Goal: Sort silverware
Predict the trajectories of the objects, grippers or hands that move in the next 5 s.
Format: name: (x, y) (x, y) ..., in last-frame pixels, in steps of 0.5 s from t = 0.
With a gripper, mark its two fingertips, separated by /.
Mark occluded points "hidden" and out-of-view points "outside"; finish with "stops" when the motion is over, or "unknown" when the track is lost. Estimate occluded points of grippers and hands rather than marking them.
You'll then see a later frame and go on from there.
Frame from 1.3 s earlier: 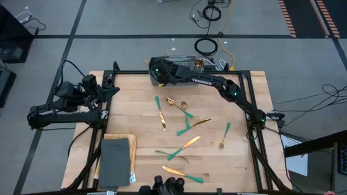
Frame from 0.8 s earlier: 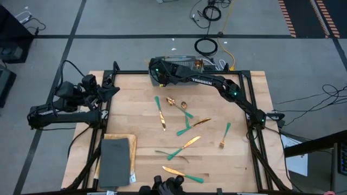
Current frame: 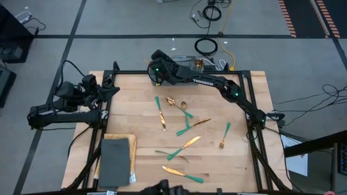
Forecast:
gold fork with green handle: (172, 155) (172, 155) (172, 155) (172, 155) (172, 155) hidden hidden (180, 59) (173, 56) (165, 56) (164, 53)
robot's left gripper: (120, 88)/(120, 89) (120, 86)/(120, 86) (127, 91)/(127, 91) (127, 92)/(127, 92) (129, 93)/(129, 93) (129, 93)/(129, 94) (129, 94)/(129, 94) (129, 95)/(129, 95) (129, 91)/(129, 92) (129, 90)/(129, 90) (128, 88)/(128, 88)
robot's right gripper: (168, 56)/(164, 53) (183, 94)/(185, 89) (179, 144)/(179, 138) (176, 162)/(176, 153) (182, 160)/(182, 154) (184, 153)/(184, 153) (180, 94)/(180, 94) (188, 49)/(188, 49) (170, 47)/(170, 47) (158, 47)/(158, 47) (161, 45)/(161, 45)

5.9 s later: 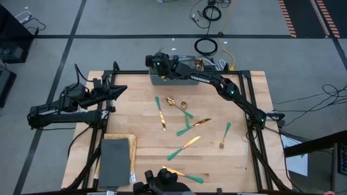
gold fork with green handle: (159, 60) hidden (155, 65) stops
large gold spoon with green handle: (179, 107) (179, 107) (179, 107) (179, 107) (179, 107) (178, 108) (171, 101) (168, 72) (184, 51) (198, 49) (202, 56)
robot's left gripper: (128, 87)/(128, 87) (128, 86)/(128, 87) (128, 86)/(128, 86) (130, 91)/(130, 91) stops
robot's right gripper: (159, 53)/(158, 53) (158, 53)/(156, 52) (179, 40)/(180, 37) (182, 90)/(184, 86) (176, 107)/(178, 100) (176, 109)/(177, 108) (166, 104)/(166, 104) (159, 67)/(159, 67) (178, 46)/(178, 46) (201, 47)/(201, 47) (197, 54)/(197, 54)

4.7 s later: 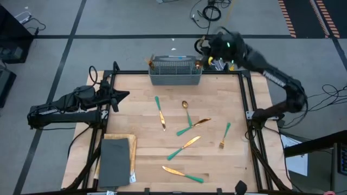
large gold spoon with green handle: (203, 50) (201, 59) (199, 65) stops
gold knife with green handle: (184, 148) (184, 148) (184, 148) (184, 148) (184, 148) (184, 148) (184, 148) (184, 148) (183, 150) (178, 144) (162, 113)
robot's left gripper: (130, 93)/(130, 93) (129, 90)/(129, 90) (131, 92)/(132, 93) (140, 95)/(141, 97) (139, 95)/(140, 97) (139, 100)/(140, 102) (137, 102)/(137, 104) stops
robot's right gripper: (200, 49)/(200, 49) (199, 57)/(199, 57) (195, 63)/(196, 62) (193, 61)/(198, 57) (189, 108)/(188, 100) (179, 142)/(175, 134) (180, 155)/(177, 147) (180, 150)/(179, 147) (179, 149)/(179, 149) (172, 141)/(172, 141) (157, 109)/(157, 109)

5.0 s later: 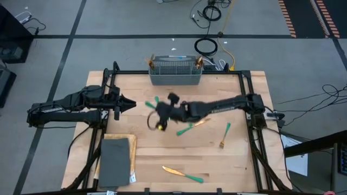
gold knife with green handle: (162, 113) (162, 63) (161, 60) (160, 60) (160, 63) stops
robot's right gripper: (157, 109)/(157, 109) (159, 59)/(159, 59) (159, 51)/(159, 51) (157, 57)/(157, 57) (156, 59)/(158, 57) (157, 59)/(160, 56) (184, 130)/(184, 126) (184, 173)/(186, 165) (187, 181)/(189, 173) (191, 179)/(193, 173) (192, 175)/(192, 175)

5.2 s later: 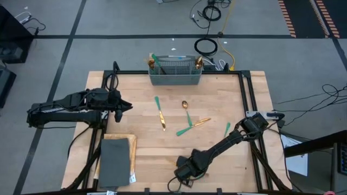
gold knife with green handle: hidden hidden (186, 143) (185, 142) (184, 141) (183, 140) (176, 131) (169, 122) (167, 121) stops
robot's right gripper: (190, 169)/(190, 169) (188, 153)/(188, 153) (185, 149)/(186, 142) (189, 149)/(191, 142) (188, 143)/(189, 141) (184, 142)/(184, 142) (183, 132)/(183, 132) (181, 117)/(181, 116) (173, 125)/(174, 119) (170, 124)/(170, 118) (174, 125)/(174, 124)

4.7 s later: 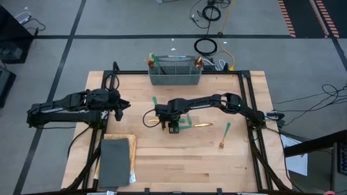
gold knife with green handle: (166, 121) (166, 122) hidden hidden hidden (179, 53) (179, 56) (179, 61) (178, 64) stops
robot's right gripper: (173, 125)/(173, 120) (174, 126)/(174, 126) (169, 125)/(169, 125) (172, 109)/(172, 109) (182, 77)/(182, 77) (182, 51)/(182, 51) (183, 50)/(183, 50) (180, 60)/(180, 60) (179, 64)/(179, 64) (180, 67)/(176, 64) (183, 61)/(183, 55)

